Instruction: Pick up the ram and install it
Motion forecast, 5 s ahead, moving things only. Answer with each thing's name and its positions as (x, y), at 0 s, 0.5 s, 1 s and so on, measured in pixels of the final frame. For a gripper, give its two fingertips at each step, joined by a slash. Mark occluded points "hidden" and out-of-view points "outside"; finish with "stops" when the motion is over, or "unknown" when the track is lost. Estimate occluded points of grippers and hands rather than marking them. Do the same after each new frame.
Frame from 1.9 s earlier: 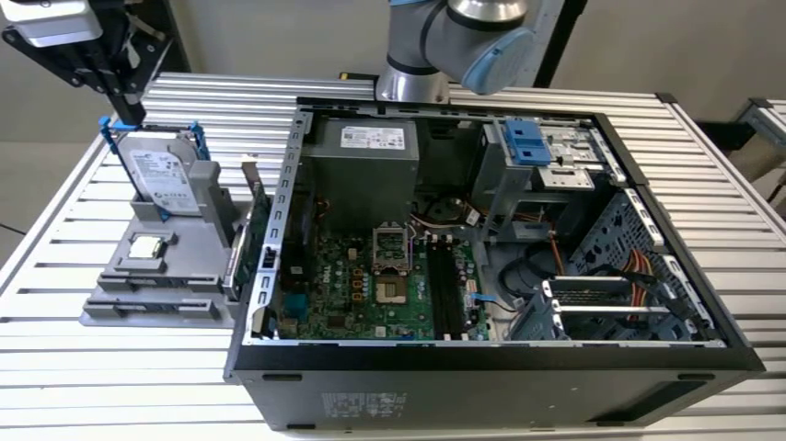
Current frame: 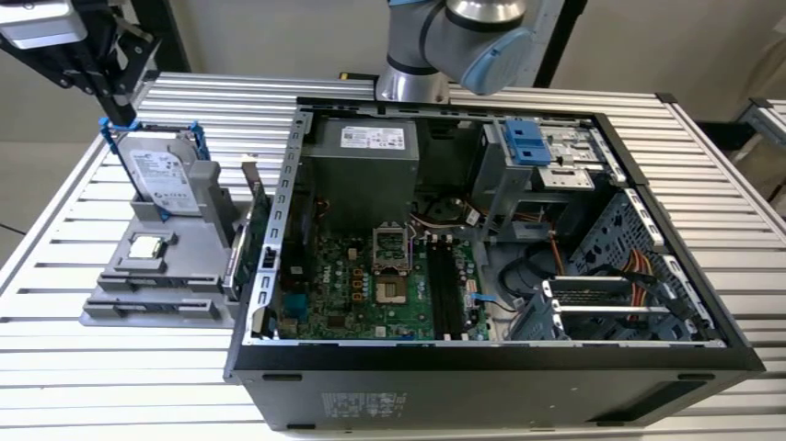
gripper: (126, 121)/(126, 121) (124, 121)/(124, 121) (121, 121)/(121, 121) (118, 121)/(118, 121) (115, 122)/(115, 122) (112, 122)/(112, 122) (109, 122)/(109, 122) (105, 122)/(105, 122) (105, 122)/(105, 122) (103, 125)/(103, 125) (101, 128)/(101, 128)

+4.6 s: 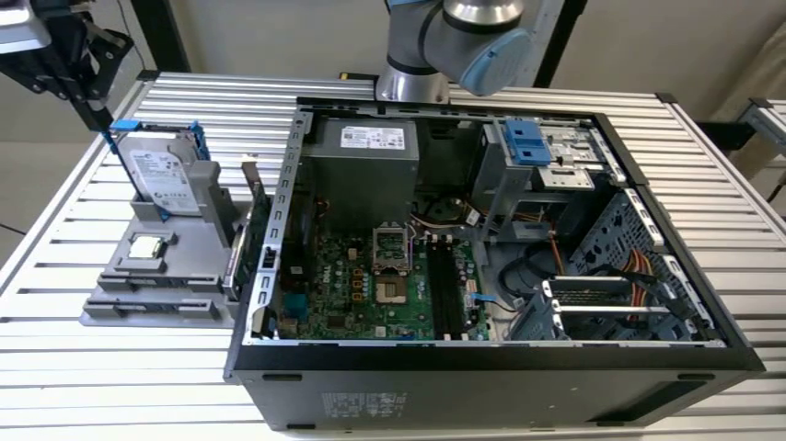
gripper: (103, 126)/(103, 126) (101, 129)/(101, 129) (99, 131)/(99, 131) (98, 134)/(98, 134) (96, 137)/(96, 137) (95, 140)/(95, 140) (93, 143)/(93, 143) (92, 146)/(92, 146) (91, 148)/(91, 148) stops

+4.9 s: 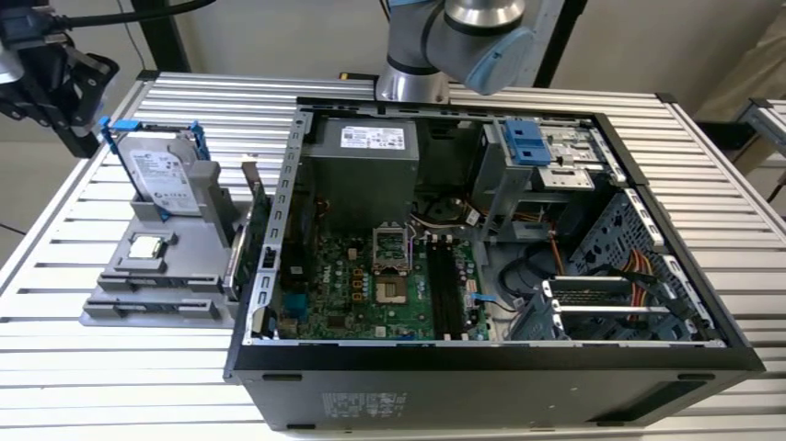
gripper: (89, 151)/(89, 151) (88, 153)/(88, 153) (87, 155)/(87, 155) (83, 162)/(83, 162) (80, 169)/(80, 169) (77, 174)/(77, 174) (74, 180)/(74, 180) (72, 184)/(72, 184) (69, 189)/(69, 189) (66, 194)/(66, 194) (63, 200)/(63, 200)

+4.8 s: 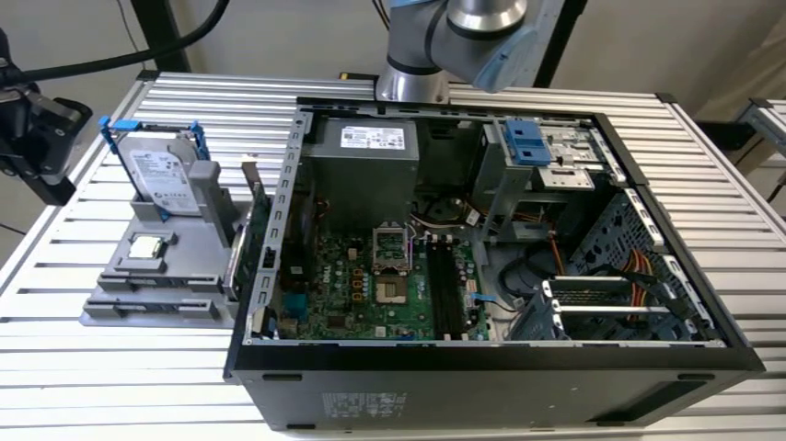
gripper: (65, 198)/(65, 198) (62, 203)/(62, 203) (59, 209)/(59, 209) (56, 213)/(56, 213) (54, 217)/(54, 217) (52, 220)/(52, 220) (51, 222)/(51, 222) (52, 220)/(52, 220) (56, 214)/(56, 214) stops

